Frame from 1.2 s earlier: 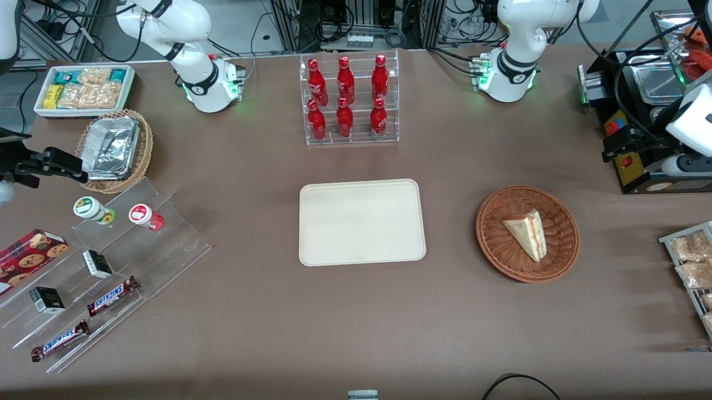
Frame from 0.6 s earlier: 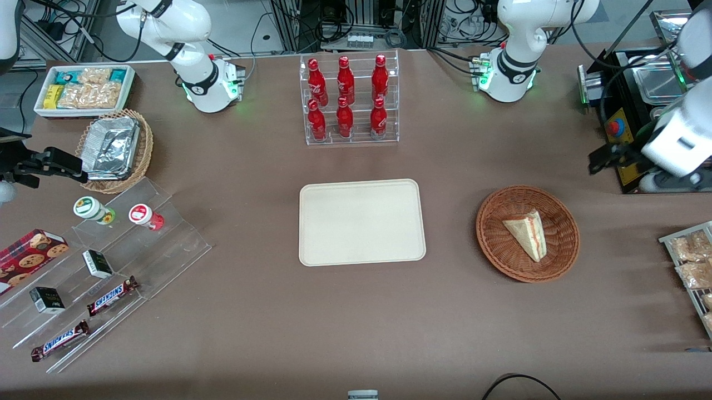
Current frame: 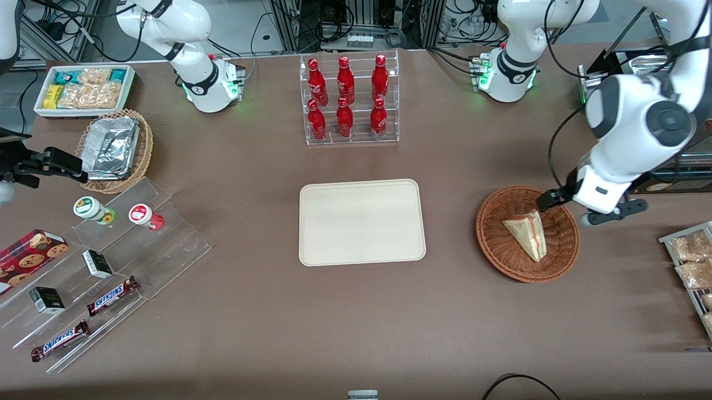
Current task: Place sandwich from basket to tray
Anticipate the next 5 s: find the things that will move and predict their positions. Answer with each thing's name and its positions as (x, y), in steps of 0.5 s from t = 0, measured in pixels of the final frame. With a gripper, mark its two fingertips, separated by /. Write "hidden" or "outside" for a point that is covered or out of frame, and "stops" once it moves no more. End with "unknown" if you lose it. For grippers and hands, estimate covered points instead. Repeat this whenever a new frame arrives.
triangular sandwich: (527, 234) (527, 234) (527, 234) (527, 234) (534, 234) (530, 229) (477, 229) (431, 234) (395, 233) (373, 223) (364, 218)
gripper: (542, 209)/(575, 199) (523, 216)/(552, 206) (519, 222)/(548, 213) (520, 224)/(542, 217) (531, 224)/(539, 221) (540, 213)/(546, 211) (476, 213)/(481, 210) (426, 219)/(431, 217) (388, 213)/(393, 212) (369, 207)/(374, 207) (360, 202)/(368, 202)

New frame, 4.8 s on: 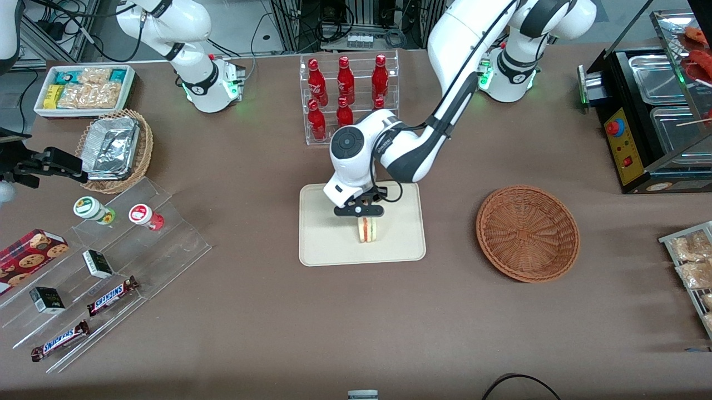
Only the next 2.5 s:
gripper: (364, 204)/(369, 204) (352, 202)/(372, 202) (355, 206)/(388, 203) (405, 197)/(442, 186) (471, 187)/(508, 170) (549, 166)/(592, 152)

